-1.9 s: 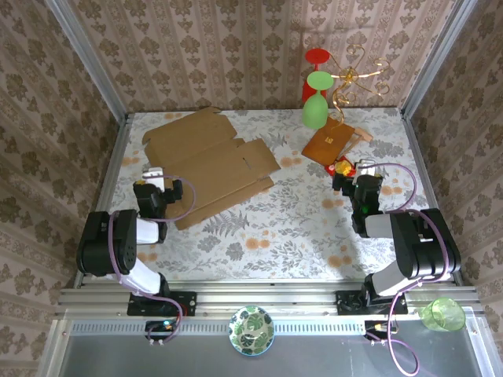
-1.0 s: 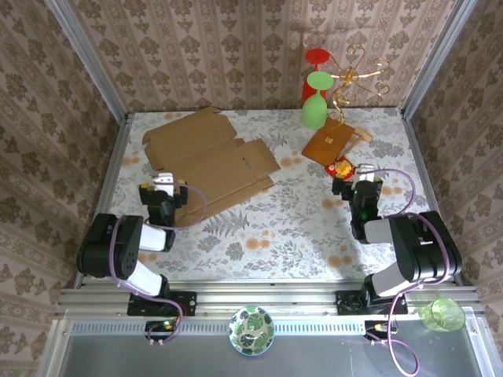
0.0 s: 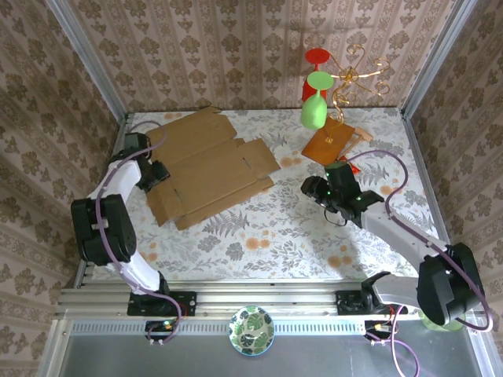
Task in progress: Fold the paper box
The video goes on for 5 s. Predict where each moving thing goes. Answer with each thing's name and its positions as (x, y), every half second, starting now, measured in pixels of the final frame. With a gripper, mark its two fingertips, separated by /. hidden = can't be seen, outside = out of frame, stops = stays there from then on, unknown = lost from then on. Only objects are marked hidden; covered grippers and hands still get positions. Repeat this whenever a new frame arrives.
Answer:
brown cardboard box: (207, 169) (220, 170) (226, 174) (230, 174) (230, 168) (230, 162) (232, 159) stops
robot's left gripper: (154, 183)/(164, 177) (198, 200)/(207, 199) (208, 207)/(217, 207) (208, 207)/(217, 207) (208, 207)/(217, 207) (187, 192)/(205, 186) (171, 216)/(178, 194) (181, 208)/(178, 189) (179, 200)/(176, 188) (187, 209)/(181, 190) (186, 201)/(183, 189)
robot's right gripper: (306, 186)/(319, 195) (300, 181)/(311, 193) (301, 167)/(309, 179) (298, 169)/(304, 180) (296, 170)/(298, 177) (299, 170)/(299, 171) (300, 164)/(300, 164) stops

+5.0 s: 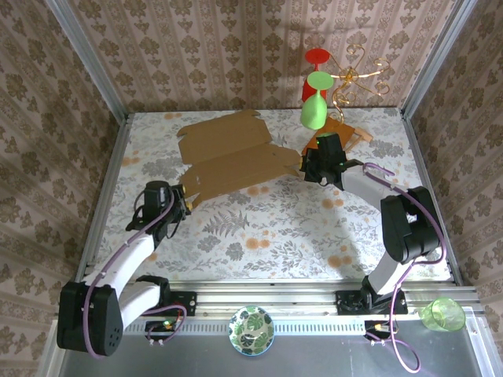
brown cardboard box: (233, 157) (235, 155) (235, 152) (235, 152) (235, 152) (241, 148) (248, 145) (251, 183) (259, 188) stops
robot's left gripper: (187, 201)/(183, 189) (183, 190)/(183, 190) (182, 180)/(182, 180) (184, 179)/(184, 179) (184, 180)/(184, 179) (161, 175)/(159, 163) (140, 188)/(142, 176) (151, 177)/(154, 167) (159, 168)/(163, 159) (188, 154)/(195, 144) (206, 152)/(213, 142)
robot's right gripper: (301, 163)/(301, 163) (302, 161)/(302, 162) (299, 160)/(298, 179) (260, 177)/(261, 190) (250, 169)/(250, 175) (250, 156)/(250, 157) (248, 123)/(248, 124) (249, 124)/(249, 125) (257, 142)/(257, 143) (261, 148)/(261, 148) (261, 147)/(261, 147)

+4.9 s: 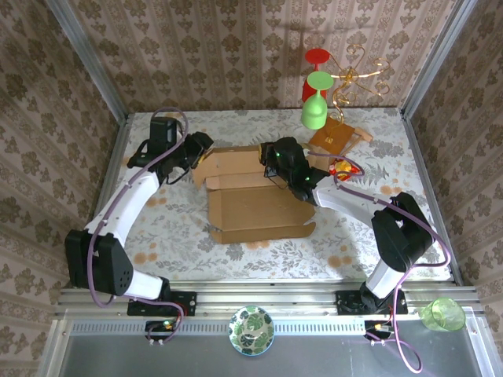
brown cardboard box: (261, 192) (261, 192) (263, 195) (264, 198) (266, 197) (270, 197) (271, 196) (273, 198) (276, 200) (282, 201) (286, 200)
robot's left gripper: (205, 153)/(211, 143) (213, 156)/(220, 147) (208, 155)/(214, 146) (200, 187)/(202, 185) (209, 197)/(215, 189) (215, 192)/(224, 186) (221, 187)/(229, 183) (235, 183)/(240, 180) (224, 179)/(233, 176) (187, 178)/(190, 176) (218, 179)/(222, 180)
robot's right gripper: (261, 147)/(261, 147) (261, 147)/(261, 147) (262, 151)/(262, 151) (264, 154)/(264, 155) (267, 151)/(267, 152) (270, 152)/(270, 153) (272, 152)/(272, 152) (273, 150)/(273, 150) (278, 153)/(278, 153) stops

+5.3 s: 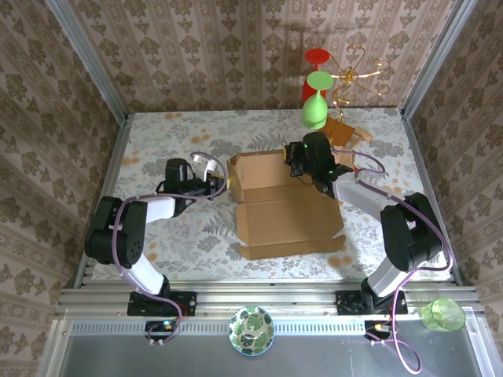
brown cardboard box: (289, 200) (290, 199) (291, 198) (292, 198) (292, 199) (292, 198) (290, 196) (289, 196) (290, 196) (288, 196) (276, 201)
robot's left gripper: (226, 179)/(230, 181) (235, 177)/(240, 180) (238, 175)/(244, 179) (240, 174)/(247, 178) (241, 173)/(249, 176) (242, 170)/(248, 173) (243, 168)/(246, 169) (244, 167)/(245, 167) (243, 167)/(248, 169) (242, 167)/(243, 168) (226, 170)/(227, 171)
robot's right gripper: (284, 150)/(284, 150) (282, 148)/(282, 149) (282, 150)/(282, 151) (283, 152)/(283, 153) (283, 152)/(283, 152) (285, 151)/(285, 152) (286, 151)/(286, 151) (287, 150)/(286, 150) (285, 150)/(285, 151) (285, 151)/(285, 151) (291, 148)/(290, 159)

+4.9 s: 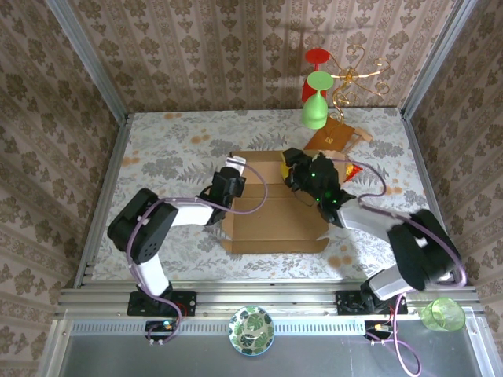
brown cardboard box: (280, 200) (262, 202) (262, 202) (263, 203) (264, 203) (265, 203) (264, 202) (263, 202) (259, 202) (250, 202) (248, 202)
robot's left gripper: (232, 170)/(233, 170) (216, 169)/(217, 170) (216, 170)/(217, 170) (217, 171)/(218, 171) (218, 172)/(219, 172) (219, 172)/(220, 173) (220, 170)/(222, 170) (220, 170)/(221, 171) (217, 170)/(218, 170) (211, 167)/(212, 168) (212, 164)/(213, 164)
robot's right gripper: (283, 152)/(282, 164) (309, 152)/(310, 161) (305, 154)/(310, 165) (297, 156)/(300, 163) (311, 158)/(315, 169) (315, 190)/(320, 199) (303, 179)/(308, 187) (295, 181)/(298, 186) (300, 168)/(306, 175) (330, 174)/(337, 179) (306, 181)/(315, 181)

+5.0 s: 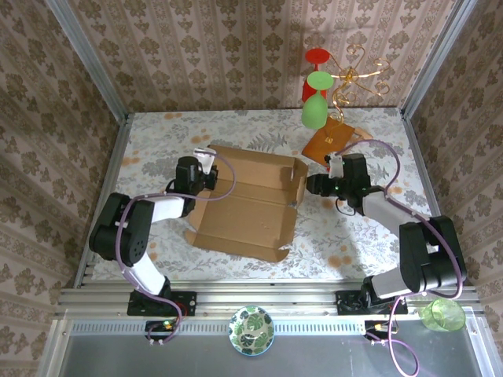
brown cardboard box: (248, 202) (241, 203) (246, 200) (253, 198) (253, 196) (254, 195) stops
robot's right gripper: (306, 181)/(316, 181) (298, 181)/(308, 179) (303, 181)/(314, 178) (304, 174)/(315, 171) (296, 171)/(307, 167) (288, 168)/(300, 163) (291, 166)/(296, 164) (295, 164)/(295, 164) (293, 164)/(298, 163) (292, 163)/(297, 163) (297, 161)/(298, 161)

